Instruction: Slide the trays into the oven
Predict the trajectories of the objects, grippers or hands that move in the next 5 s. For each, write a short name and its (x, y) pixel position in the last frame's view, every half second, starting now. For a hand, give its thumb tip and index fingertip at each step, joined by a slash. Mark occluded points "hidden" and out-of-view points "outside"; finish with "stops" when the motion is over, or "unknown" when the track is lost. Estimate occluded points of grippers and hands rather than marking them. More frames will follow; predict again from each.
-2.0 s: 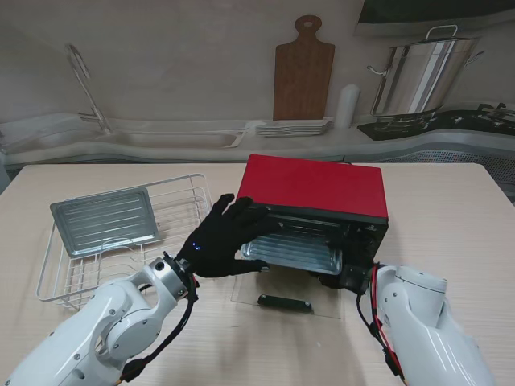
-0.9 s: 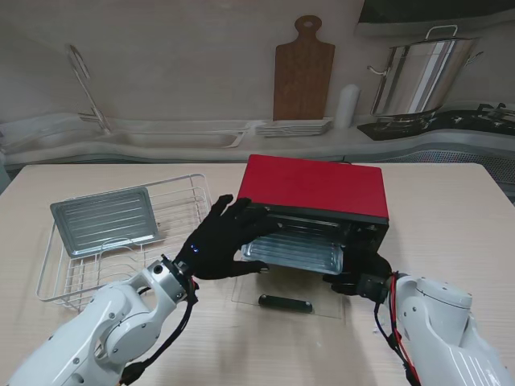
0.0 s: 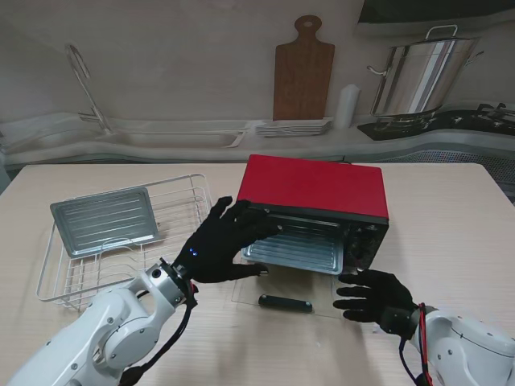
ribbed metal baking tray: (294, 244) (294, 244) (294, 244) (294, 244) (294, 244) (294, 244) (295, 241) (296, 237) (297, 230) (298, 224) hidden
right hand: (354, 272)/(338, 278) (365, 289)/(343, 291) (333, 298)/(319, 288) (303, 299)/(296, 282) (279, 304)/(276, 284) (270, 302)/(270, 279) (274, 294)/(275, 270) (274, 285)/(276, 264) (270, 273)/(274, 253) (266, 264)/(273, 245) (261, 251)/(271, 236)

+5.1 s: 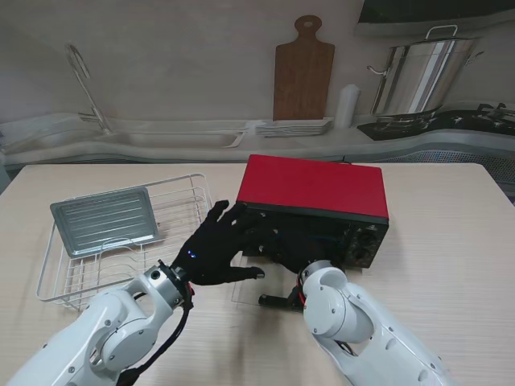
left hand: (263, 275)/(277, 232) (262, 275)/(275, 232) (262, 276)/(275, 233) (262, 276)/(274, 233) (250, 273)/(259, 230) (231, 265)/(232, 223) (179, 240)/(170, 203) (120, 215)/(110, 187) (98, 206)/(89, 182) (86, 203)/(79, 181) (88, 205)/(81, 184)
right hand: (261, 249)/(271, 235) (257, 243)/(270, 229) (257, 242)/(270, 228) (264, 255)/(276, 230) (277, 268)/(295, 236) (288, 274)/(312, 239) (294, 277)/(320, 245) (293, 279)/(321, 251) (297, 279)/(324, 251) (302, 277)/(327, 250) (305, 276)/(332, 248)

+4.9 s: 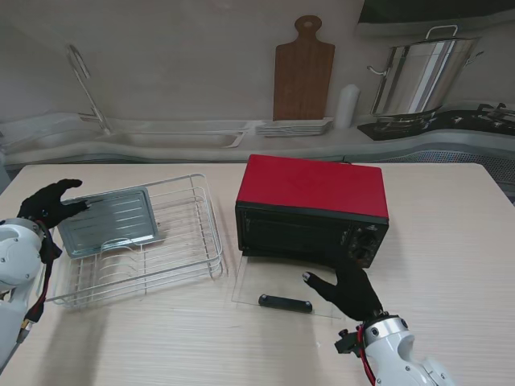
ribbed metal baking tray: (105, 221) (105, 221) (105, 222) (106, 224) (109, 220) (125, 218) (152, 227) (185, 240) (214, 250) (230, 253) (240, 256)
left hand: (89, 203)/(81, 183) (83, 213)/(80, 195) (77, 215)/(77, 199) (75, 213)/(81, 202) (77, 212)/(83, 200) (86, 208)/(92, 197) (110, 215)/(116, 204) (144, 224)/(150, 215) (173, 229)/(180, 221) (190, 230)/(197, 222) (202, 231)/(208, 223)
right hand: (305, 276)/(332, 249) (308, 274)/(336, 247) (309, 274)/(337, 247) (311, 273)/(339, 247) (311, 271)/(340, 245) (309, 269)/(338, 245) (303, 272)/(328, 255) (292, 279)/(311, 271) (280, 286)/(299, 274) (273, 289)/(289, 270) (270, 288)/(282, 268)

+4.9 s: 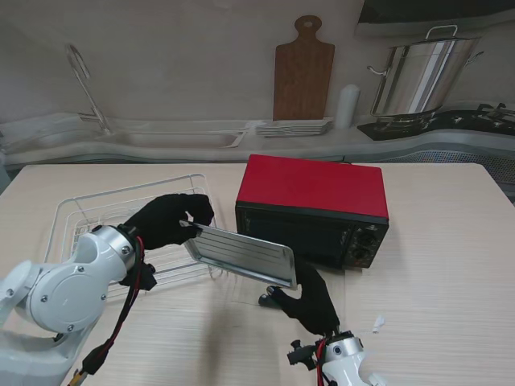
ribbed metal baking tray: (240, 255) (241, 259) (244, 259) (245, 265) (257, 268) (269, 271) (280, 272) (290, 270) stops
left hand: (200, 231)/(207, 223) (206, 231)/(214, 223) (209, 231)/(224, 212) (214, 237)/(223, 200) (221, 237)/(228, 197) (228, 237)/(232, 194) (236, 240)/(238, 195) (240, 251)/(246, 207) (241, 253)/(245, 210) (242, 252)/(245, 210) (244, 249)/(249, 206)
right hand: (269, 289)/(282, 267) (273, 284)/(281, 271) (274, 282)/(285, 271) (277, 280)/(288, 271) (288, 283)/(297, 279) (300, 286)/(306, 287) (311, 288)/(315, 293) (319, 285)/(320, 291) stops

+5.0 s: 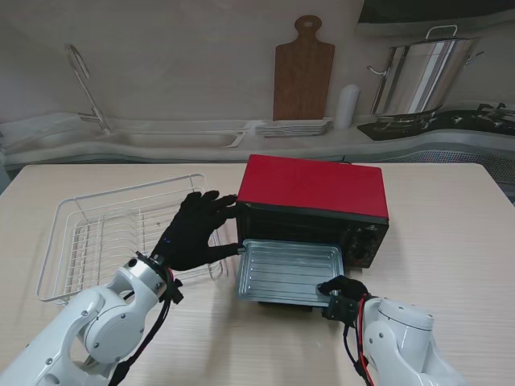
ribbed metal baking tray: (291, 273) (290, 269) (289, 266) (291, 264) (290, 262) (290, 262) (291, 261) (290, 259) (290, 257) stops
right hand: (318, 287)/(317, 293) (316, 284)/(315, 289) (315, 281)/(315, 286) (316, 278)/(315, 284) (315, 277)/(314, 282) (315, 276)/(314, 282) (315, 275)/(313, 281) (314, 274)/(312, 280) (313, 272)/(312, 278) (313, 270)/(311, 276) (314, 267)/(312, 273)

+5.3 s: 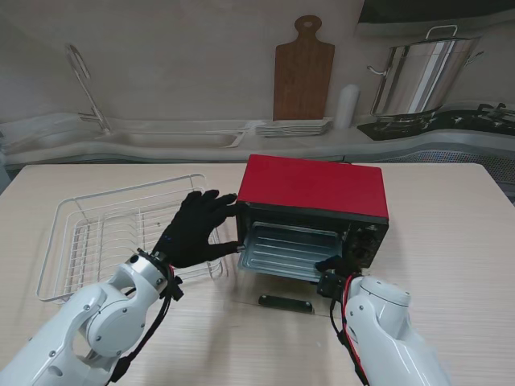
right hand: (315, 265)/(312, 272) (316, 262)/(312, 270) (316, 260)/(312, 268) (316, 259)/(311, 267) (317, 254)/(308, 268) (319, 249)/(306, 269) (322, 246)/(306, 272) (325, 244)/(310, 275) (328, 243)/(313, 277) (331, 241)/(315, 279) (332, 240)/(316, 281)

